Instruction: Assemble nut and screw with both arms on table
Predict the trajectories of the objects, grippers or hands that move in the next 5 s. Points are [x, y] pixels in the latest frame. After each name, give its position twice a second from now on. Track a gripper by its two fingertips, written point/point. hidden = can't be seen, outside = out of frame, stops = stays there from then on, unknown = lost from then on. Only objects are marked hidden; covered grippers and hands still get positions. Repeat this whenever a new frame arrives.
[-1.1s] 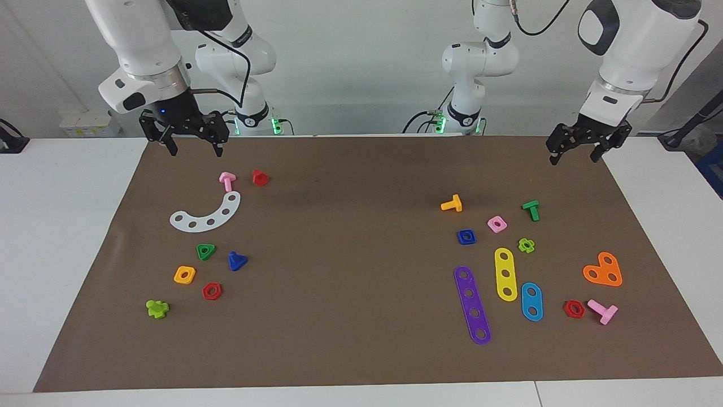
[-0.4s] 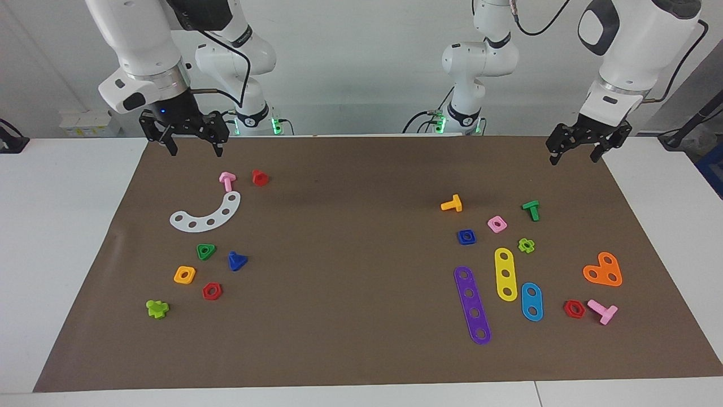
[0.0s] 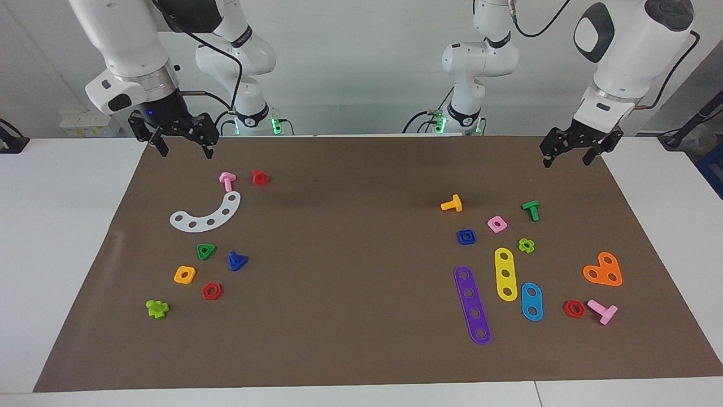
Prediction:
blue triangular-head screw: [237, 261] [237, 261] [237, 261] [237, 261] [237, 261] [237, 261] [236, 261] [243, 261] [265, 261] [321, 248] [353, 239]
robot's left gripper: [548, 165]/[585, 163] [534, 175]/[569, 173] [491, 220]/[520, 214] [466, 240]/[490, 233] [461, 244]/[480, 239] [461, 237]/[474, 234] [467, 237]/[481, 233] [471, 240]/[486, 236] [471, 239]/[486, 235] [469, 238]/[484, 234] [454, 236]/[469, 232]
robot's right gripper: [167, 154]/[208, 156] [178, 185]/[217, 186] [192, 233]/[228, 233] [204, 255]/[236, 253] [217, 265]/[245, 262] [222, 265]/[246, 262] [226, 263]/[243, 261] [232, 259]/[238, 258] [248, 260]/[255, 260] [323, 243]/[330, 243] [351, 238]/[357, 239]

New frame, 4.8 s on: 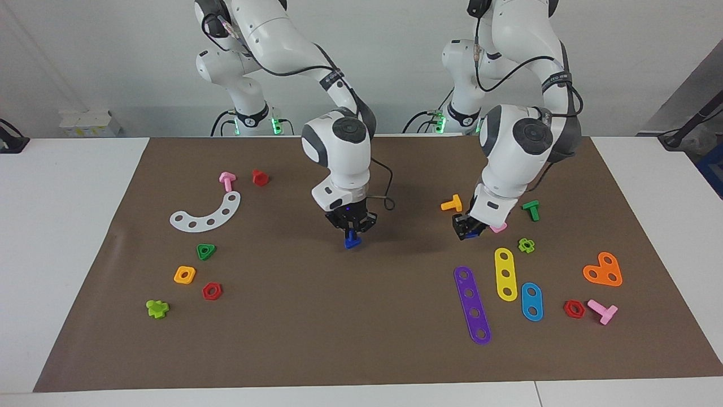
blue square nut: [470, 232] [437, 232] [417, 234] [385, 235] [362, 232] stops
robot's left gripper: [464, 237]/[478, 233] [431, 239]/[445, 234] [412, 244]/[426, 240] [372, 243]/[387, 239] [355, 238]/[370, 236] [351, 236]/[366, 234] [353, 239]/[367, 237] [351, 239]/[369, 236] [361, 235]/[390, 228] [450, 205]/[483, 200] [512, 177]/[545, 172]
robot's right gripper: [346, 237]/[352, 238] [354, 235]/[360, 236] [339, 228]/[366, 235] [290, 210]/[323, 217] [222, 190]/[258, 195] [185, 185]/[222, 187] [172, 175]/[211, 178] [174, 172]/[213, 174] [168, 166]/[208, 169] [166, 162]/[206, 165] [169, 158]/[210, 159]

